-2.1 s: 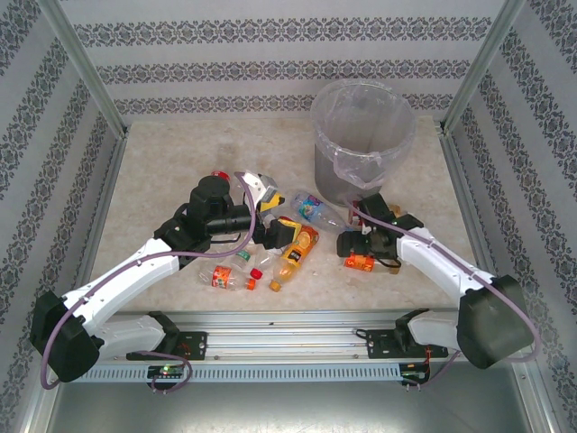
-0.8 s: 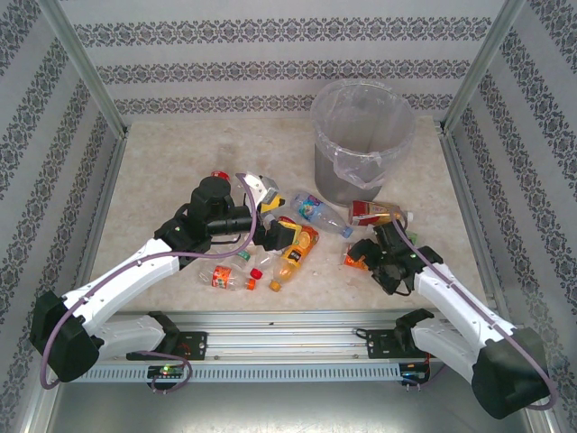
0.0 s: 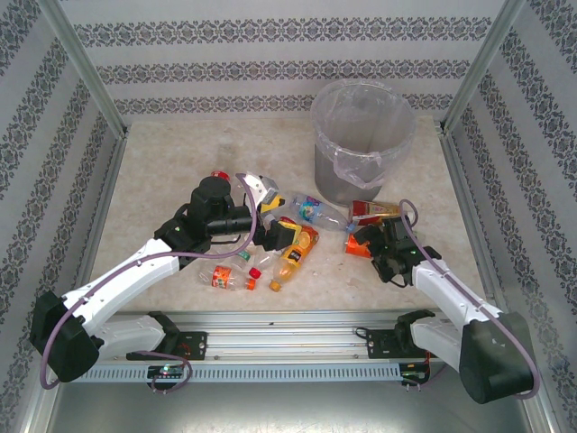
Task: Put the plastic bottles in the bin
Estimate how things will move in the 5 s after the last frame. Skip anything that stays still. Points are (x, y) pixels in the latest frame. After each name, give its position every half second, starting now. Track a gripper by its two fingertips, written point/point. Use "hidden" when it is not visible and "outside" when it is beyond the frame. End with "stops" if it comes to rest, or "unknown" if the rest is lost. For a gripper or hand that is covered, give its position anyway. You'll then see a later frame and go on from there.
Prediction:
clear bottle with orange label and gold cap: (370, 250) (371, 247) (368, 258) hidden (368, 262) (371, 262) (373, 255) (375, 238) (377, 202) (376, 149) (374, 107)
robot's left gripper: (285, 203)/(300, 229) (285, 202)/(300, 229) (285, 202)/(300, 229) (285, 202)/(300, 229) (285, 202)/(300, 229) (285, 202)/(300, 229) (284, 202)/(300, 228) (282, 198)/(299, 223) (291, 173)/(309, 199) (289, 176)/(307, 202) (291, 178)/(309, 203)
robot's right gripper: (359, 239)/(376, 265) (360, 237)/(376, 263) (359, 247)/(376, 267) (344, 267)/(369, 276) (357, 260)/(380, 269) (358, 261)/(379, 267) (363, 252)/(382, 257) (366, 247)/(383, 251) (374, 202)/(393, 204) (367, 133)/(387, 132) (367, 111)/(385, 110)

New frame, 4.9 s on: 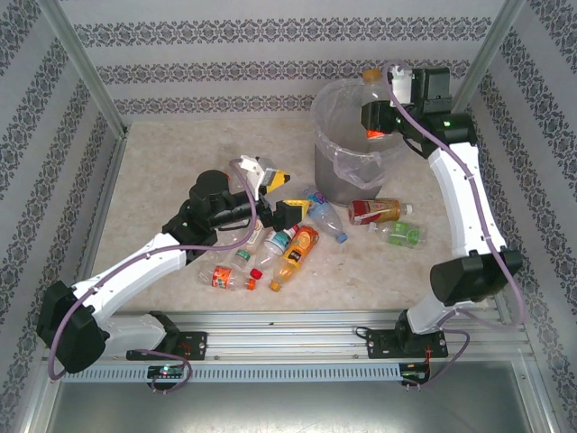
clear bottle with orange label and gold cap: (375, 106) (371, 107) (366, 149) (358, 152) stops
green-label bottle: (399, 233) (399, 233) (399, 233) (399, 233) (399, 233) (399, 233) (401, 233) (403, 233) (413, 222) (434, 172) (418, 104)
robot's left gripper: (290, 178)/(308, 203) (291, 181)/(309, 206) (291, 182)/(309, 206) (291, 182)/(309, 206) (293, 187)/(311, 213) (294, 186)/(311, 212) (294, 188)/(312, 216) stops
robot's right gripper: (367, 113)/(385, 112) (363, 114)/(380, 112) (362, 113)/(390, 111) (379, 131)/(409, 136) (415, 189)/(438, 215) (403, 214)/(414, 240) (402, 219)/(408, 246) (406, 224)/(408, 246) (417, 214)/(422, 231) (438, 163)/(449, 175) (407, 91)/(426, 96)

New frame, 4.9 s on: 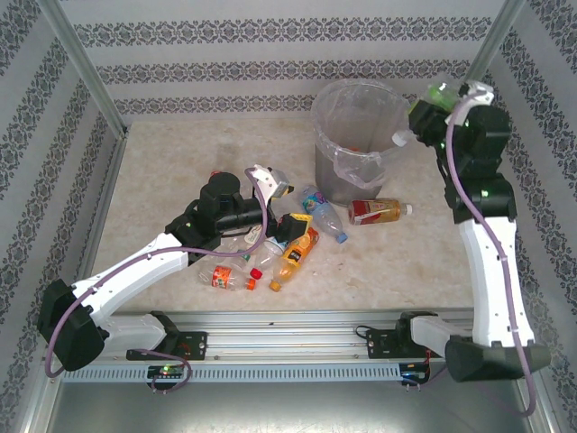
green-label bottle: (429, 107) (375, 90) (364, 111) (353, 132) (347, 142) stops
red and gold tea bottle: (378, 211) (378, 211) (378, 211) (378, 211) (378, 212) (378, 212) (378, 212) (378, 212) (378, 212) (378, 212) (388, 204)
robot's left gripper: (294, 190)/(311, 218) (294, 189)/(311, 217) (293, 189)/(311, 217) (293, 189)/(311, 217) (293, 189)/(311, 217) (293, 188)/(311, 217) (293, 188)/(311, 217) (293, 188)/(310, 217) (297, 195)/(311, 227) (300, 200)/(313, 234) (301, 202)/(314, 237)
robot's right gripper: (421, 104)/(438, 111) (369, 87)/(388, 86) (343, 110)/(360, 107) (336, 133)/(353, 130) (327, 139)/(353, 137) (340, 118)/(371, 116) (373, 136)/(404, 145) (402, 185)/(421, 209) (391, 197)/(402, 226) (390, 197)/(393, 226) (387, 204)/(388, 226)

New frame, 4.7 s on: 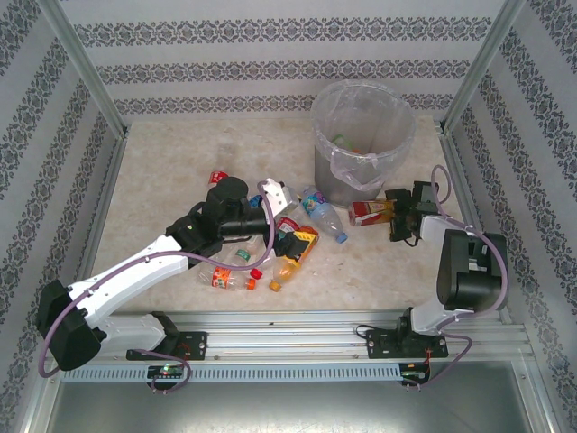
red and gold tea bottle: (378, 212) (395, 198) (413, 185) (430, 171) (396, 127) (374, 107) (371, 121) (368, 136) stops
robot's left gripper: (301, 202)/(314, 236) (301, 203)/(313, 237) (296, 197)/(312, 231) (291, 189)/(311, 221) (291, 189)/(311, 221) (293, 191)/(312, 223) (294, 195)/(313, 226) (295, 197)/(312, 228) (278, 196)/(302, 221) (234, 194)/(266, 204) (239, 194)/(268, 188)
robot's right gripper: (387, 198)/(389, 227) (387, 205)/(388, 224) (405, 190)/(413, 208) (441, 147)/(459, 164) (395, 78)/(423, 80) (352, 101)/(375, 94) (344, 125)/(365, 116) (336, 121)/(366, 111) (339, 134)/(375, 127) (314, 185)/(342, 178) (312, 206)/(339, 198)

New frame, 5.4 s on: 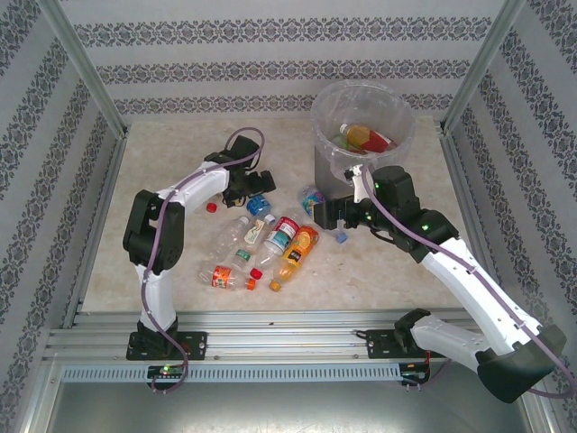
blue-label bottle with white cap: (253, 198) (253, 199) (258, 181) (263, 175) (268, 177) (272, 176) (279, 174) (305, 165) (342, 139) (364, 112) (365, 126)
robot's left gripper: (240, 200)/(267, 189) (240, 204)/(262, 194) (245, 194)/(260, 183) (256, 173)/(267, 160) (266, 178)/(274, 164) (272, 178)/(279, 164) (273, 177)/(282, 160) (274, 171)/(286, 160) (263, 178)/(282, 178) (243, 197)/(269, 202) (234, 206)/(260, 214)
robot's right gripper: (314, 208)/(341, 201) (315, 207)/(343, 201) (304, 205)/(329, 200) (284, 190)/(306, 191) (272, 185)/(294, 187) (272, 185)/(292, 187) (274, 184)/(290, 187) (302, 177)/(317, 180) (342, 146)/(360, 146) (358, 124)/(377, 123) (351, 129)/(375, 128)

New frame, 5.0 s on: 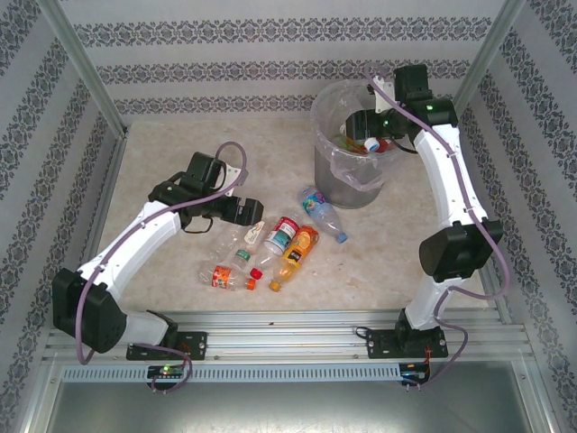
clear bottle with cream label and green neck band: (250, 244) (250, 244) (250, 244) (250, 244) (250, 244) (251, 242) (260, 228) (270, 210) (279, 195) (285, 193) (301, 190)
clear unlabelled bottle: (229, 238) (229, 238) (229, 238) (229, 235) (225, 230) (221, 226) stops
robot's left gripper: (234, 206)/(260, 214) (237, 222)/(260, 229) (242, 227)/(262, 233) (246, 223)/(267, 229) (249, 225)/(268, 231) (250, 227)/(267, 232) (255, 190)/(271, 188) (265, 192)/(275, 182) (274, 188)/(282, 176) (275, 188)/(285, 173) (270, 175)/(284, 157)
robot's right gripper: (351, 129)/(375, 128) (350, 132)/(379, 129) (341, 171)/(366, 169) (340, 176)/(364, 175) (339, 178)/(363, 177) (340, 180)/(364, 179) (319, 196)/(337, 196) (286, 202)/(305, 203) (274, 200)/(294, 200) (279, 199)/(292, 198) (304, 189)/(318, 187)

